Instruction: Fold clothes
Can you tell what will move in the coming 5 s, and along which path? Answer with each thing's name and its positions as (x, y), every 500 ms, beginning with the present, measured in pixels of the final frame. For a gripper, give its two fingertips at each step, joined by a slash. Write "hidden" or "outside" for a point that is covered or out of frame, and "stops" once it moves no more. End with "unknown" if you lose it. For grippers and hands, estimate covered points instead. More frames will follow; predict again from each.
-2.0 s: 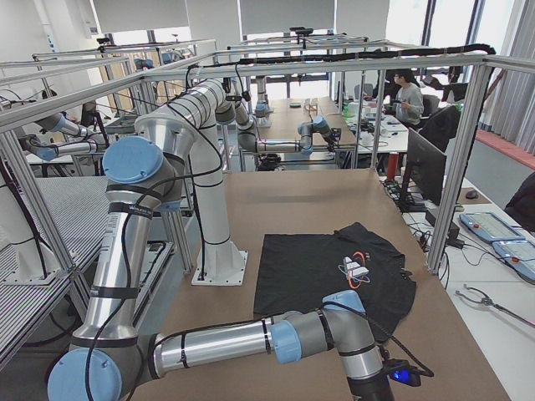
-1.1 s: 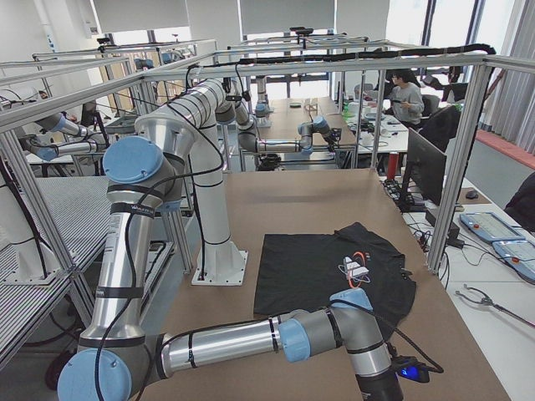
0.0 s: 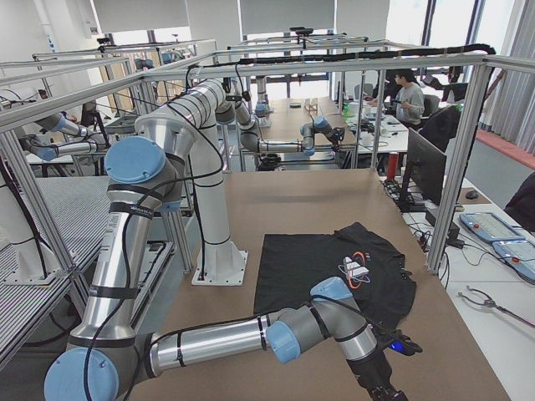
left gripper: outside outside (417, 396)/(421, 396) (407, 382)/(411, 380) (397, 367)/(401, 364) (392, 359)/(396, 356) stops
right gripper: (337, 153)/(340, 152) (342, 163)/(345, 163) (346, 177)/(350, 176) (349, 196)/(353, 195) (351, 215)/(356, 214) (353, 225)/(358, 224) (355, 223)/(358, 222) (356, 221)/(359, 220) (358, 222)/(360, 221) (357, 234)/(360, 233) (357, 247)/(359, 246)

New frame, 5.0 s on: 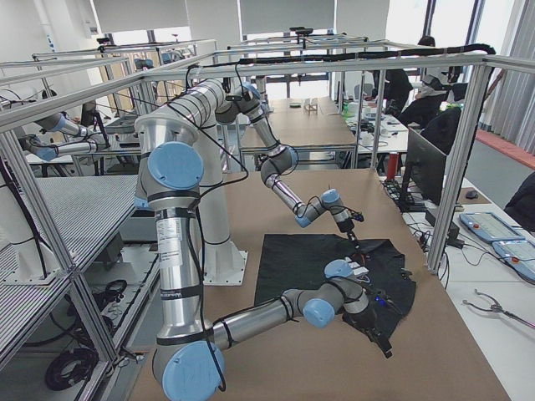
left gripper: (388, 358)/(392, 354) (387, 354)/(391, 351) (385, 350)/(390, 348) (384, 346)/(389, 345) (381, 346)/(386, 344) (379, 347)/(384, 344) (377, 343)/(380, 342) (379, 317)/(382, 315) (379, 288)/(381, 287) (370, 270)/(372, 269) (365, 268)/(369, 266)
right gripper: (357, 247)/(359, 246) (356, 249)/(359, 248) (355, 251)/(358, 249) (354, 252)/(358, 250) (353, 253)/(357, 251) (353, 253)/(357, 251) (353, 253)/(357, 251) (355, 247)/(359, 246) (357, 241)/(361, 240) (358, 238)/(362, 237) (358, 236)/(362, 235)

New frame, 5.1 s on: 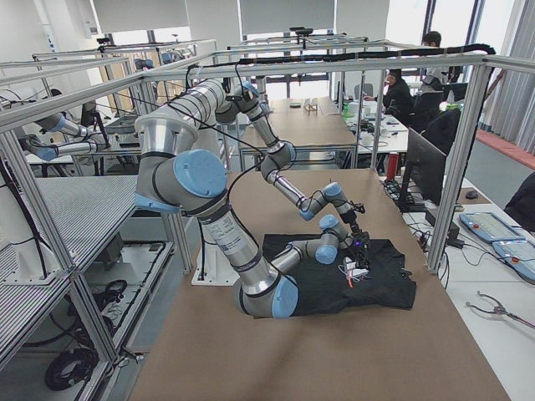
left gripper: (364, 268)/(368, 266) (352, 272)/(357, 270) (314, 278)/(319, 276) (275, 281)/(281, 279) (266, 284)/(272, 282) (260, 288)/(266, 285) (255, 291)/(260, 288) (253, 292)/(259, 289) (253, 292)/(259, 289) (254, 302)/(260, 300) (254, 319)/(261, 317)
right gripper: (358, 236)/(362, 234) (354, 231)/(358, 229) (325, 230)/(330, 228) (288, 226)/(293, 225) (278, 228)/(284, 227) (272, 231)/(278, 230) (266, 234)/(271, 233) stops

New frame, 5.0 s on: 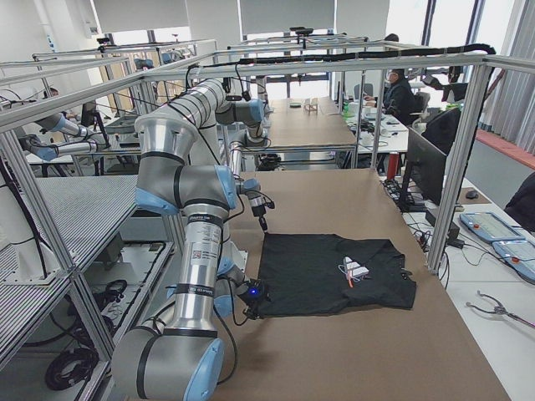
black printed T-shirt: (333, 274) (333, 274) (333, 274) (333, 273) (333, 273) (337, 270) (342, 268) (331, 265) (309, 263) (305, 265) (300, 268)
left gripper: (254, 320)/(261, 317) (254, 317)/(259, 315) (254, 314)/(257, 312) (255, 308)/(257, 306) (256, 301)/(258, 299) (266, 291)/(269, 290) (281, 279)/(284, 278) (269, 270)/(271, 269) (238, 264)/(240, 263) (249, 268)/(252, 267) (260, 273)/(263, 272)
right gripper: (265, 233)/(267, 232) (265, 233)/(267, 232) (265, 233)/(267, 232) (266, 232)/(268, 231) (267, 230)/(270, 229) (275, 220)/(278, 219) (287, 206)/(289, 205) (278, 198)/(280, 197) (256, 195)/(259, 195) (267, 200)/(270, 200) (279, 205)/(281, 205)

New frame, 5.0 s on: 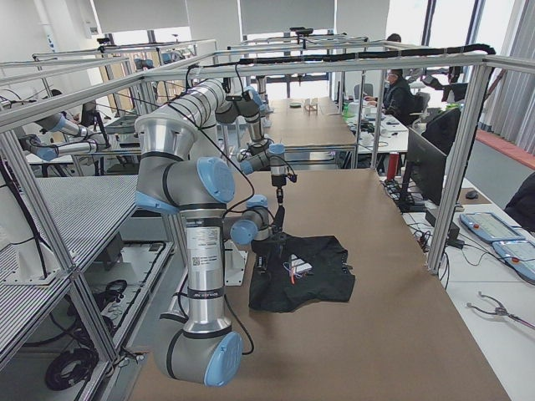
black printed T-shirt: (300, 268) (306, 268) (310, 268) (312, 268) (314, 269) stops
left gripper: (261, 273)/(263, 272) (286, 275)/(288, 274) (304, 281)/(306, 280) (316, 291)/(319, 290) (329, 301)/(331, 300) (328, 303)/(333, 301) (328, 304)/(334, 302) (328, 305)/(334, 303) stops
right gripper: (279, 206)/(282, 206) (297, 203)/(299, 202) (311, 207)/(314, 206) (323, 217)/(326, 216) (335, 227)/(338, 226) (333, 227)/(336, 226) (321, 227)/(326, 226) (301, 228)/(306, 228) (291, 230)/(296, 230) (292, 230)/(296, 230) (300, 225)/(304, 225)

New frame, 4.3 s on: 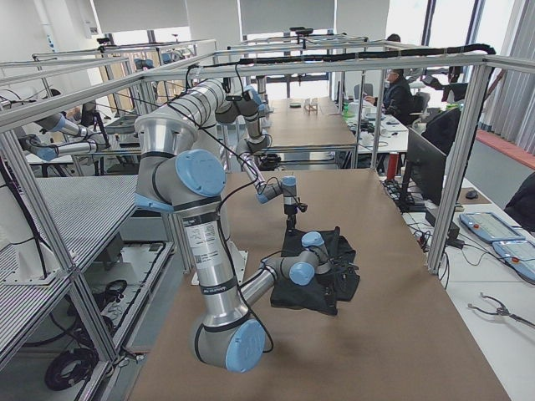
black printed T-shirt: (315, 270) (317, 268) (318, 266) (332, 264) (343, 263) (347, 264) (352, 265) stops
left gripper: (329, 305)/(334, 303) (329, 307)/(335, 306) (330, 309)/(336, 308) (330, 310)/(336, 309) (330, 310)/(336, 309) (330, 309)/(336, 308) (330, 308)/(336, 307) (333, 296)/(339, 295) (337, 282)/(342, 280) (338, 281)/(342, 280) (355, 294)/(359, 293)
right gripper: (288, 231)/(293, 231) (297, 227)/(301, 227) (305, 223)/(308, 223) (333, 223)/(336, 222) (357, 224)/(360, 223) (370, 226)/(374, 225) (383, 228)/(387, 228) (382, 224)/(387, 223) (378, 218)/(382, 217) stops

